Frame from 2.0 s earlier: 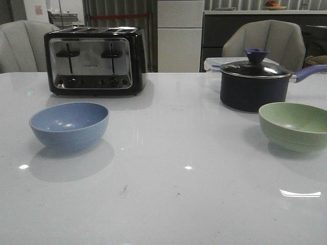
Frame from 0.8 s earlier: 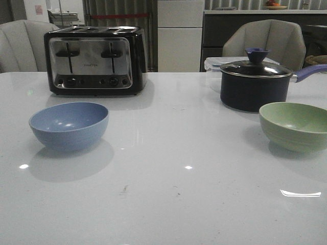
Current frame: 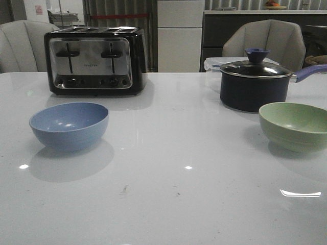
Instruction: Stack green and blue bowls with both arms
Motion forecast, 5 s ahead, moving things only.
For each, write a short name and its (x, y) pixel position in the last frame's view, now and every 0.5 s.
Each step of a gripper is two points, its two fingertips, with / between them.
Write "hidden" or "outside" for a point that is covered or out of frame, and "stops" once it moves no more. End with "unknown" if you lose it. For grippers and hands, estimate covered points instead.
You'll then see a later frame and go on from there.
green bowl: (297, 127) (297, 127) (297, 127) (297, 127) (296, 124) (270, 110) (199, 126) (166, 150) (164, 156) stops
robot's right gripper: outside outside outside outside (325, 132)/outside (317, 106)/outside (209, 120)/(218, 119) (188, 153)/(200, 152) (180, 111)/(200, 109) (225, 64)/(247, 61) (297, 66)/(319, 60)

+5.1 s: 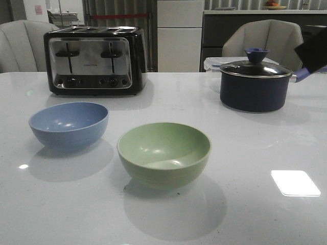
blue bowl: (69, 127) (69, 127) (69, 127) (68, 127) (64, 99) (135, 86) (162, 120) (167, 141) stops
robot's left gripper: outside outside/(21, 99) (25, 119)/(53, 121) (36, 127)/(49, 128) (35, 98)/(42, 99) (107, 70)/(113, 71) (138, 113)/(144, 114) (139, 129)/(146, 131) (126, 79)/(144, 83) (69, 54)/(87, 60) outside
robot's right gripper: (297, 65)/(319, 59) (297, 65)/(319, 59) (297, 65)/(319, 59) (297, 65)/(319, 59) (297, 65)/(319, 59) (297, 65)/(319, 59) (297, 65)/(319, 59) (297, 65)/(319, 59) (297, 65)/(319, 59) (297, 65)/(319, 59) (308, 72)/outside

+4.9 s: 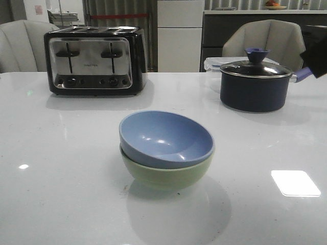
robot's right gripper: (303, 69)/(324, 61) (317, 75)/(326, 72) (318, 77)/outside (318, 77)/outside (318, 77)/outside (319, 78)/outside (319, 78)/outside (319, 78)/outside outside outside outside

